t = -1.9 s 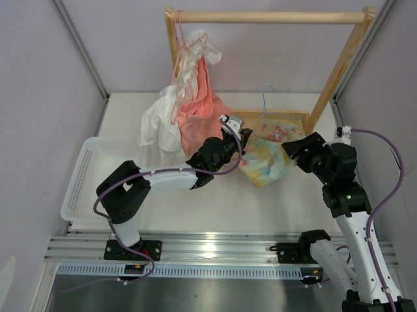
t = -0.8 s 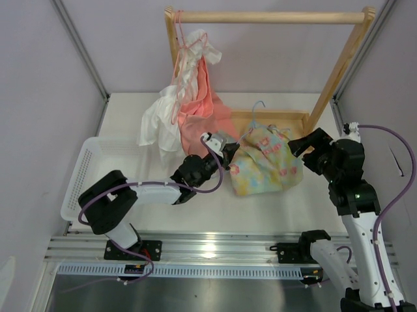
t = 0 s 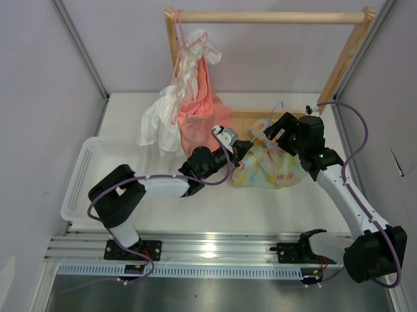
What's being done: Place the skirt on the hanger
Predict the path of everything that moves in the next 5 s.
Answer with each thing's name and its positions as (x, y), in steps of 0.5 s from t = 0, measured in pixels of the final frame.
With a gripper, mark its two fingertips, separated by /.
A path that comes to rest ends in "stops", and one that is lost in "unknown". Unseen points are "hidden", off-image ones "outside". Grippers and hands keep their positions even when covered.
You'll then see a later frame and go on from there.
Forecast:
floral pastel skirt: (268, 158) (268, 155) (270, 162) (270, 161) (266, 155) (267, 154) (269, 156) (269, 157) (269, 157) (269, 160) (268, 168)
light blue wire hanger: (264, 133) (265, 133) (269, 138) (269, 139) (270, 145) (270, 149) (271, 153) (271, 154) (271, 154) (271, 155) (269, 158)
robot's left gripper: (253, 144)/(253, 144) (257, 141)/(257, 141) (261, 150)/(261, 150) (261, 150)/(261, 150) (261, 156)/(261, 156) (238, 145)/(246, 150) (232, 169)/(243, 175) (239, 178)/(253, 180) (246, 179)/(257, 177) (254, 181)/(254, 181) (246, 188)/(246, 188)
robot's right gripper: (265, 130)/(279, 141) (266, 130)/(281, 139) (262, 125)/(275, 135) (265, 131)/(277, 141) (269, 138)/(269, 138) (279, 141)/(279, 141) (282, 142)/(282, 142) stops

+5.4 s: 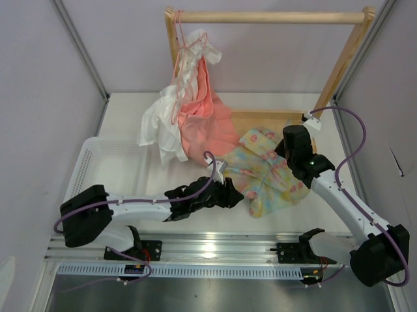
floral pastel skirt: (267, 172) (267, 172) (267, 172) (265, 169) (260, 167) (257, 165) (257, 165) (255, 171) (253, 173) (255, 172) (256, 171)
light blue wire hanger: (268, 160) (268, 160) (268, 160) (264, 154) (252, 149) (246, 147) (246, 141) (244, 137) (238, 138) (239, 139) (243, 139)
robot's left gripper: (236, 194)/(243, 196) (254, 166)/(264, 173) (272, 165)/(278, 170) (267, 163)/(267, 163) (239, 159)/(239, 159) (242, 157)/(242, 157) (237, 148)/(237, 148) (237, 143)/(237, 143) (226, 145)/(226, 145) (231, 147)/(231, 147) (235, 148)/(235, 148)
robot's right gripper: (282, 143)/(282, 143) (280, 148)/(280, 148) (279, 150)/(279, 150) (275, 139)/(292, 149) (293, 141)/(306, 150) (285, 145)/(298, 153) (287, 139)/(300, 145) (292, 135)/(307, 141) (278, 156)/(293, 163) (229, 182)/(244, 180) (221, 184)/(233, 182)

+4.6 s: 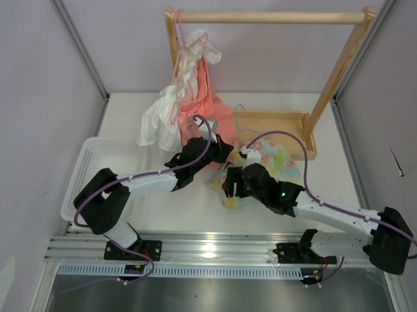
floral pastel skirt: (255, 172) (257, 170) (249, 178) (248, 176) (247, 163) (246, 157) (247, 154) (255, 148) (269, 144) (267, 140) (262, 136)
light blue wire hanger: (240, 139) (244, 138) (251, 141) (255, 137) (249, 131) (246, 125) (245, 121) (242, 116) (241, 113) (241, 109) (240, 103)
robot's left gripper: (233, 147)/(233, 147) (236, 148)/(236, 148) (244, 147)/(244, 147) (253, 142)/(253, 142) (243, 138)/(243, 138) (237, 132)/(237, 132) (235, 128)/(235, 128) (226, 124)/(226, 124) (228, 121)/(228, 121) (238, 119)/(238, 119) (219, 116)/(219, 116)
robot's right gripper: (223, 185)/(239, 182) (224, 182)/(229, 181) (220, 182)/(220, 182) (230, 185)/(233, 184) (282, 135)/(295, 139) (288, 133)/(298, 137) (284, 130)/(290, 131) (303, 116)/(303, 116) (299, 99)/(299, 99) (282, 95)/(282, 95) (322, 100)/(322, 100)

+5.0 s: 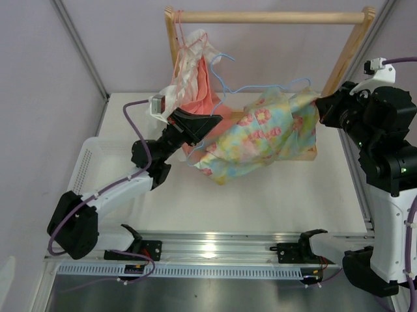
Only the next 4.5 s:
floral pastel skirt: (263, 136) (257, 141) (266, 147) (253, 136) (257, 147) (248, 139) (250, 123) (239, 104) (249, 102) (248, 88)
light blue wire hanger: (240, 103) (237, 105) (249, 114) (248, 96) (248, 100) (249, 99) (253, 78) (245, 59) (251, 61) (251, 53)
robot's left gripper: (220, 116)/(220, 116) (217, 120)/(217, 120) (242, 127)/(242, 127) (233, 112)/(233, 112) (234, 110)/(234, 110) (238, 113)/(238, 113) (247, 91)/(247, 91) (248, 61)/(248, 61) (240, 75)/(255, 76) (199, 88)/(224, 95)
robot's right gripper: (319, 100)/(319, 100) (321, 110)/(321, 110) (318, 90)/(318, 90) (317, 105)/(317, 105) (324, 106)/(324, 106) (313, 102)/(329, 107) (315, 110)/(331, 116) (312, 114)/(328, 119) (305, 120)/(320, 125) (293, 128)/(314, 136)

